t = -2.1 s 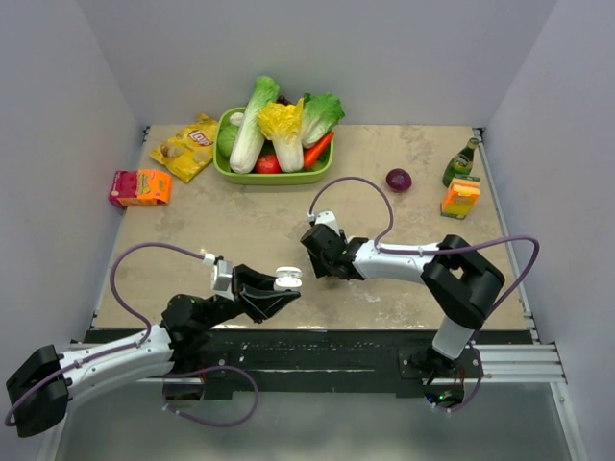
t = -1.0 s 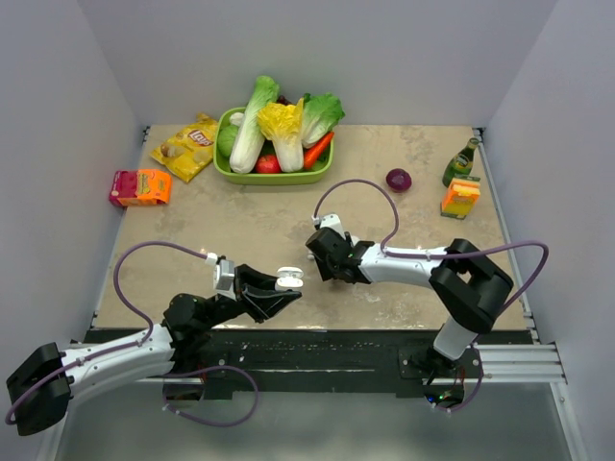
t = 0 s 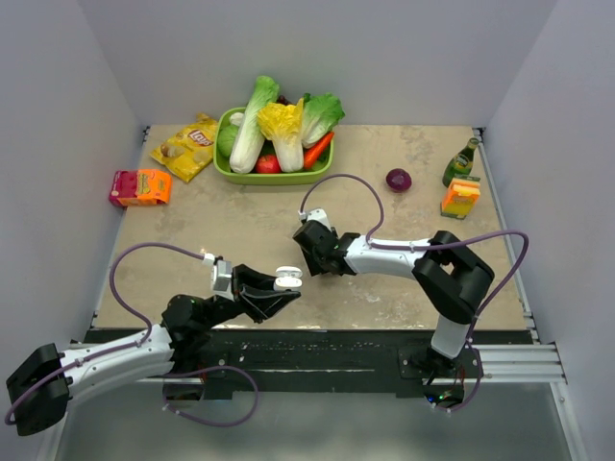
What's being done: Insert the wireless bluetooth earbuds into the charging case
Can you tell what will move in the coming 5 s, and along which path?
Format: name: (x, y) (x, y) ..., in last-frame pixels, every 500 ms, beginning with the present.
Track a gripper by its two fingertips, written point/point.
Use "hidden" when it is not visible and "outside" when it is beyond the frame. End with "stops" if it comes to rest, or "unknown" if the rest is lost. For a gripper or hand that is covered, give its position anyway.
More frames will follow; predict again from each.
white charging case: (288, 279) (288, 279) (288, 279) (289, 279) (289, 278) (289, 274) (289, 252) (295, 227) (303, 216) (311, 215) (314, 217)
robot's left gripper: (298, 283)/(300, 291) (298, 283)/(300, 291) (298, 283)/(300, 291) (298, 283)/(300, 291) (299, 283)/(301, 292) (298, 279)/(301, 287) (298, 254)/(302, 263) (305, 224)/(311, 234) (311, 218)/(316, 227) (323, 219)/(328, 227) (325, 221)/(329, 229)
robot's right gripper: (317, 264)/(332, 258) (318, 263)/(333, 258) (321, 262)/(333, 258) (323, 261)/(332, 259) (326, 260)/(331, 259) (328, 244)/(333, 243) (328, 202)/(332, 200) (324, 205)/(328, 201) (319, 207)/(324, 202) (318, 212)/(322, 208) (322, 209)/(327, 205)

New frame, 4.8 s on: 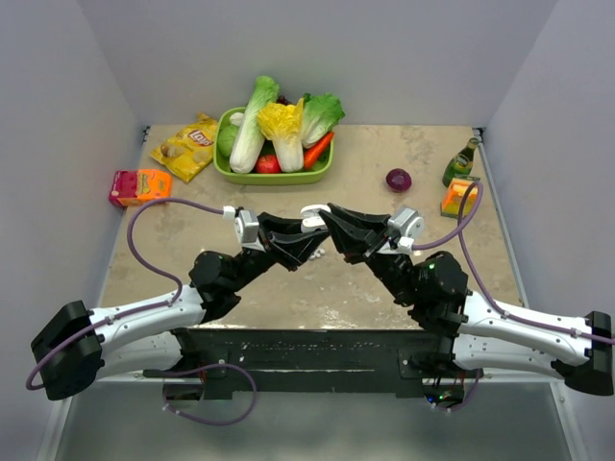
white wireless earbud: (324, 209) (325, 210) (324, 212) (325, 213) (327, 214) (323, 217) (322, 219) (319, 219) (319, 219) stops
robot's right gripper: (321, 209)/(326, 205) (322, 210)/(327, 206) (321, 212)/(325, 208) (321, 214)/(325, 210) (324, 214)/(328, 210) (320, 218)/(324, 214) (312, 220)/(330, 205) (313, 215)/(339, 196) (332, 206)/(358, 192) (322, 215)/(349, 202) (323, 215)/(350, 203)

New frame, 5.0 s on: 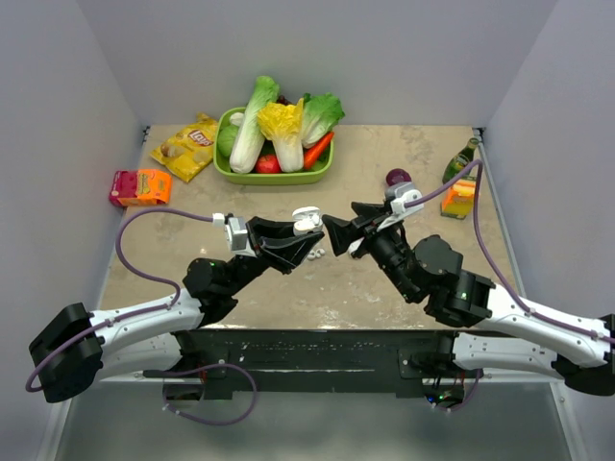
white charging case: (307, 220) (307, 220) (305, 222) (306, 254) (306, 282) (305, 296) (304, 292) (302, 265) stops
white wireless earbud: (315, 222) (314, 221) (311, 222) (313, 255) (313, 284) (312, 299) (311, 295) (309, 267) stops
robot's left gripper: (318, 222)/(322, 231) (318, 222)/(323, 231) (316, 223)/(321, 232) (309, 241)/(313, 250) (315, 288)/(315, 298) (313, 300)/(312, 311) (313, 300)/(312, 311) (311, 266)/(313, 276) stops
robot's right gripper: (323, 215)/(350, 203) (319, 219)/(345, 205) (326, 219)/(352, 205) (335, 218)/(363, 208) (349, 225)/(379, 219) (349, 235)/(380, 228) (342, 249)/(370, 235) (318, 266)/(341, 242) (310, 269)/(333, 245) (308, 266)/(332, 244) (307, 263)/(332, 243)

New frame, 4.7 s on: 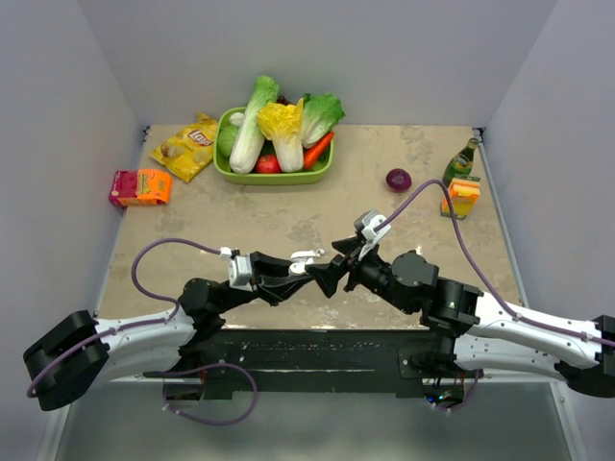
robot's left gripper: (312, 265)/(314, 275) (311, 265)/(314, 274) (311, 263)/(314, 273) (312, 264)/(315, 274) (308, 267)/(311, 277) (309, 278)/(311, 289) (309, 274)/(311, 284) (313, 265)/(315, 275) stops
robot's right gripper: (306, 265)/(331, 243) (307, 263)/(333, 243) (305, 258)/(332, 239) (310, 249)/(338, 232) (322, 255)/(344, 239) (318, 270)/(328, 256) (325, 267)/(326, 265) (310, 275)/(315, 267) (311, 269)/(323, 257) (309, 269)/(320, 258) (308, 262)/(322, 250)

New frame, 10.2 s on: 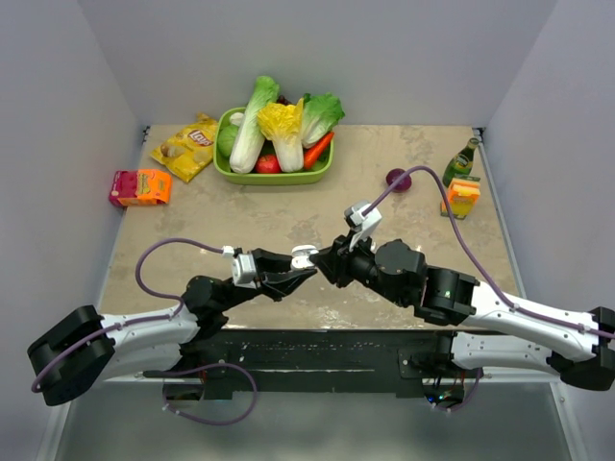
white charging case: (304, 256) (306, 251) (316, 236) (322, 237) (318, 241) (312, 243) stops
white wireless earbud: (309, 261) (312, 255) (322, 239) (328, 241) (324, 245) (318, 247) stops
robot's left gripper: (313, 258)/(316, 268) (314, 253)/(318, 263) (324, 238)/(329, 247) (331, 241)/(335, 249) (322, 247)/(326, 256) stops
robot's right gripper: (312, 254)/(316, 251) (313, 249)/(318, 246) (322, 234)/(326, 232) (329, 234)/(334, 232) (321, 241)/(325, 238) (317, 242)/(324, 237) (313, 245)/(328, 234) (314, 243)/(327, 235) (317, 240)/(325, 235) stops

